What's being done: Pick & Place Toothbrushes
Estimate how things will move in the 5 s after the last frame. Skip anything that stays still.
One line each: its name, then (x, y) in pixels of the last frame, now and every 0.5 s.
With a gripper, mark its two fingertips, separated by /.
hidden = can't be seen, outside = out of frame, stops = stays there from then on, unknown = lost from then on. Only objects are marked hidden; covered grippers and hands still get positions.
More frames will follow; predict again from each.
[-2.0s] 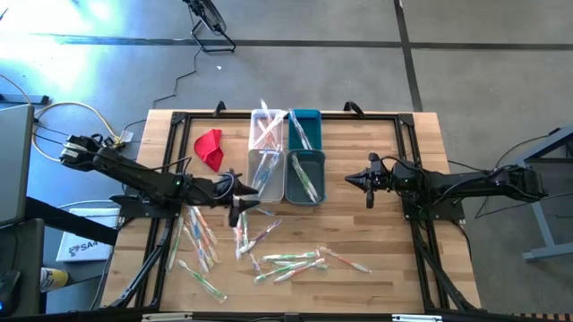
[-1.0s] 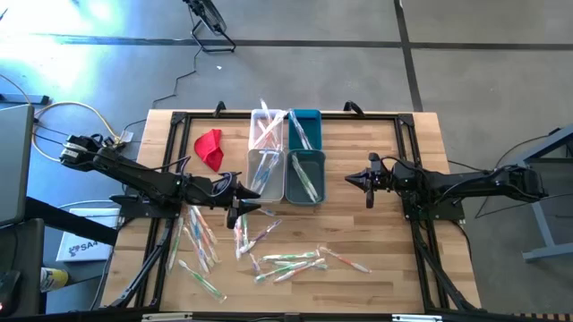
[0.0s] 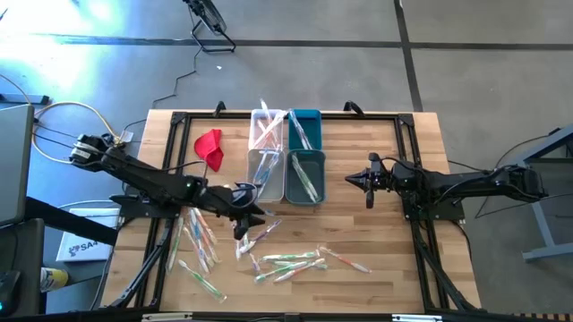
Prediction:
robot's left gripper: (264, 213)/(266, 222) (261, 229)/(264, 238) (232, 218)/(235, 228) (235, 204)/(236, 214) (239, 206)/(242, 216) (232, 204)/(235, 214) (234, 189)/(237, 198) (235, 190)/(237, 200) (235, 193)/(237, 202) (234, 195)/(236, 201) (235, 206)/(235, 207)

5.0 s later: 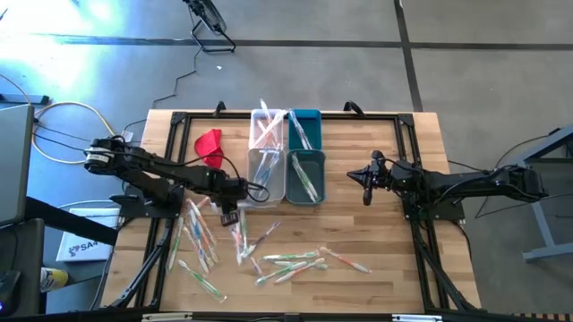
blue wrapped toothbrush: (250, 205) (256, 210) (270, 209) (290, 189) (282, 154) (279, 160) (277, 165) (277, 167) stops
robot's left gripper: (235, 206)/(235, 207) (241, 212)/(241, 212) (248, 226)/(248, 226) (276, 197)/(276, 198) (276, 172)/(276, 173) (274, 178)/(275, 178) (274, 183)/(275, 184) (271, 182)/(278, 184) (273, 183)/(281, 185) (273, 182)/(281, 185) (275, 178)/(282, 181)

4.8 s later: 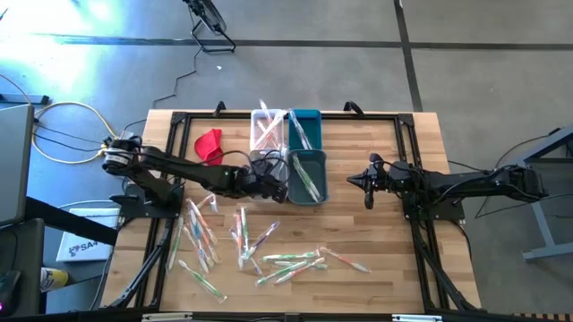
robot's left gripper: (275, 178)/(282, 182) (274, 178)/(281, 184) (280, 183)/(284, 191) (274, 184)/(277, 193) (256, 186)/(257, 196) (241, 184)/(241, 194) (233, 186)/(233, 196) (233, 189)/(232, 198) stops
robot's right gripper: (347, 179)/(347, 179) (347, 179)/(347, 179) (347, 179)/(347, 179) (348, 180)/(348, 180) (348, 180)/(348, 180) (348, 180)/(348, 180) (348, 180)/(348, 180) (347, 178)/(347, 178) (342, 184)/(342, 184) (315, 204)/(315, 204) (289, 225)/(289, 225)

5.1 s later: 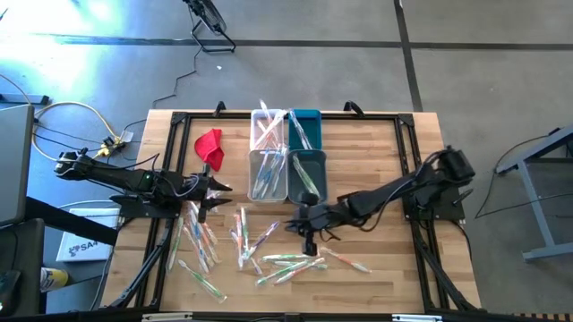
green wrapped toothbrush: (291, 257) (291, 257) (291, 257) (292, 256) (292, 254) (293, 252) (294, 228) (295, 199) (297, 170) (301, 164) (305, 163)
robot's right gripper: (287, 229)/(287, 229) (290, 248)/(290, 248) (290, 259)/(289, 252) (291, 258)/(290, 249) (291, 251)/(291, 245) (291, 251)/(291, 249) (289, 248)/(289, 246) (296, 203)/(296, 203) (307, 172)/(307, 172) (319, 168)/(319, 168) (315, 167)/(315, 167)

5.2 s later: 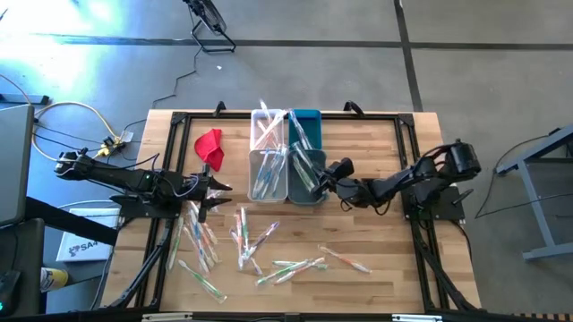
robot's right gripper: (313, 168)/(313, 168) (310, 168)/(310, 168) (311, 171)/(311, 171) (310, 172)/(312, 170) (307, 170)/(310, 167) (313, 179)/(314, 176) (321, 193)/(322, 189) (319, 199)/(320, 195) (297, 208)/(298, 204) (275, 216)/(275, 211) (272, 220)/(271, 208)

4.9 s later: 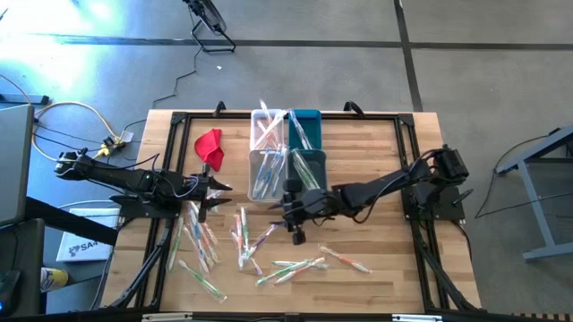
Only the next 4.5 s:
robot's right gripper: (272, 221)/(270, 209) (272, 227)/(270, 216) (274, 234)/(272, 224) (275, 234)/(273, 224) (275, 234)/(272, 224) (273, 234)/(271, 223) (277, 233)/(274, 224) (280, 230)/(277, 221) (290, 236)/(286, 227) (290, 238)/(287, 229)

